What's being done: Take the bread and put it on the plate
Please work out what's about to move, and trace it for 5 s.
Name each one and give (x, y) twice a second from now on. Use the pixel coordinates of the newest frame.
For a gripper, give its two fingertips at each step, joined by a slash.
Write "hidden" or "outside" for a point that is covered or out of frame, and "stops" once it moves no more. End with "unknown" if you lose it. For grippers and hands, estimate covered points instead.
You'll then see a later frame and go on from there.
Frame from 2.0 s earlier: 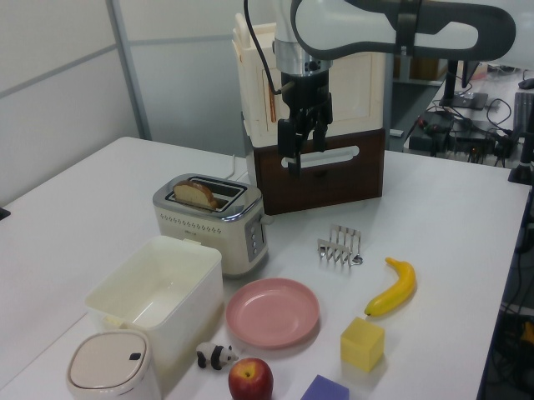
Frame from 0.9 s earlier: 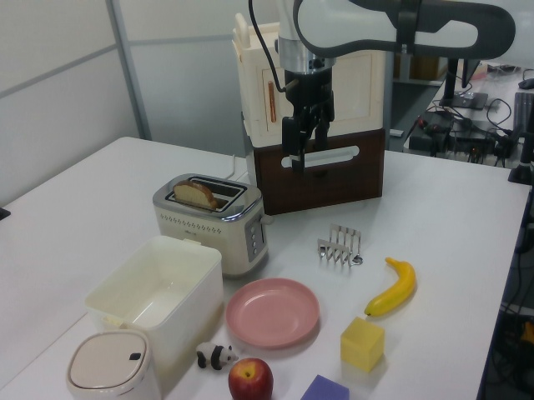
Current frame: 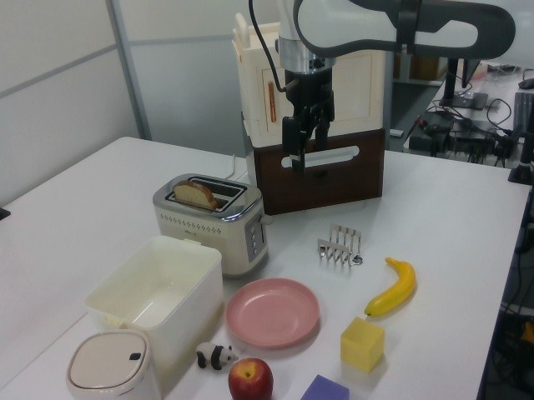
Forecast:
gripper: (321, 149)/(299, 170) (321, 149)/(299, 170) (320, 150)/(299, 171) (321, 151)/(300, 172) (321, 153)/(300, 175) (307, 150)/(285, 171) (286, 162)/(264, 183) (278, 158)/(255, 178) (264, 168)/(242, 189) (258, 164)/(235, 185) (256, 167)/(234, 188)

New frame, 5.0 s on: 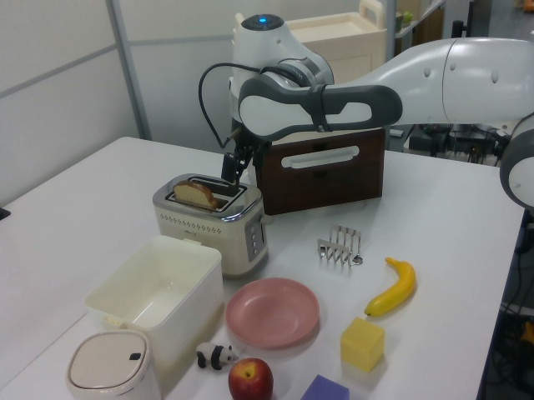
gripper: (256, 167)/(234, 189) (247, 164)/(225, 186) (238, 167)/(217, 189) (229, 169)/(209, 193) (226, 180)/(207, 204) (225, 177)/(206, 202) (222, 180)/(203, 203) (221, 181)/(205, 202) (223, 179)/(207, 200) (215, 192)/(214, 194) (221, 182)/(209, 200)

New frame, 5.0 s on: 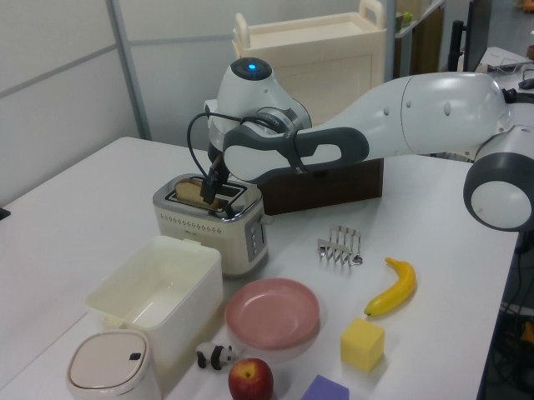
slice of bread: (200, 208) (200, 207) (200, 207) (201, 205) (200, 203) (201, 194) (203, 177) (216, 165) (241, 169) (266, 164) (285, 183)
gripper: (221, 182)/(209, 201) (219, 174)/(206, 194) (215, 182)/(203, 199) (209, 191)/(208, 194) (207, 186)/(206, 189) (213, 182)/(212, 185) (213, 163)/(212, 166) (224, 144)/(222, 146) (249, 153)/(247, 156) (279, 138)/(279, 141) (292, 160)/(291, 163)

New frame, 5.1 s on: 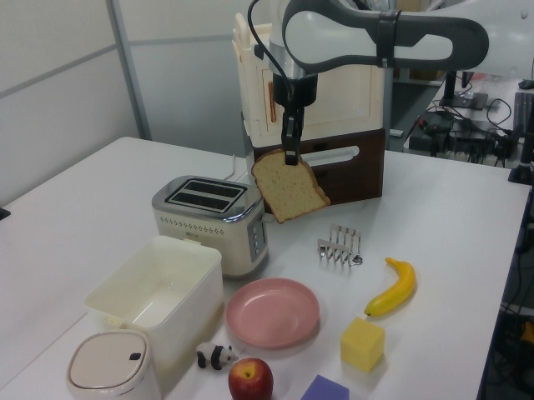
slice of bread: (289, 187) (279, 203) (274, 218) (273, 221) (270, 223) (263, 231) (256, 236) (256, 238) (254, 245) (259, 266) (265, 281)
gripper: (292, 161)/(291, 163) (281, 176)/(281, 179) (276, 191)/(275, 194) (273, 193)/(273, 196) (272, 195)/(272, 198) (261, 203)/(261, 205) (257, 209)/(257, 212) (257, 209)/(257, 212) (254, 214)/(254, 217) (257, 243)/(257, 246) (261, 254)/(261, 257)

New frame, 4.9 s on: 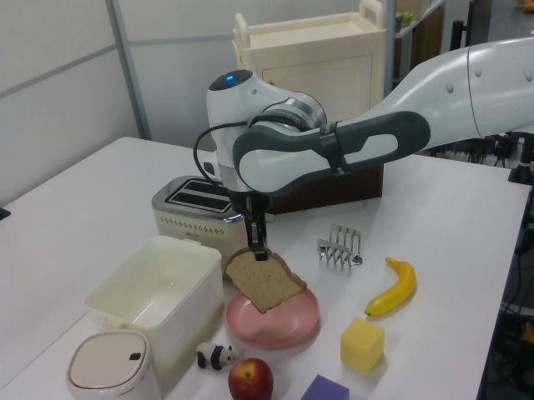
slice of bread: (264, 280) (265, 282) (265, 284) (275, 287) (277, 299) (265, 308) stops
gripper: (261, 254)/(261, 257) (261, 255)/(261, 258) (262, 259)/(262, 262) (262, 254)/(261, 265) (261, 243)/(260, 270) (260, 238)/(259, 266) (268, 195)/(262, 224) (298, 134)/(288, 161) (328, 116)/(315, 140) (334, 117)/(320, 141) (340, 119)/(326, 143)

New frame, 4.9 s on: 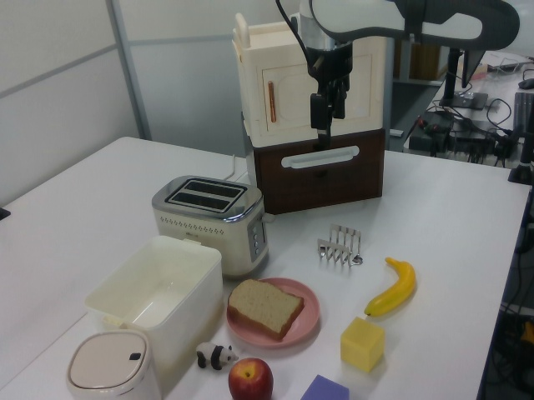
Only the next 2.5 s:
gripper: (339, 119)/(325, 143) (339, 120)/(325, 144) (337, 121)/(323, 145) (324, 132)/(306, 155) stops

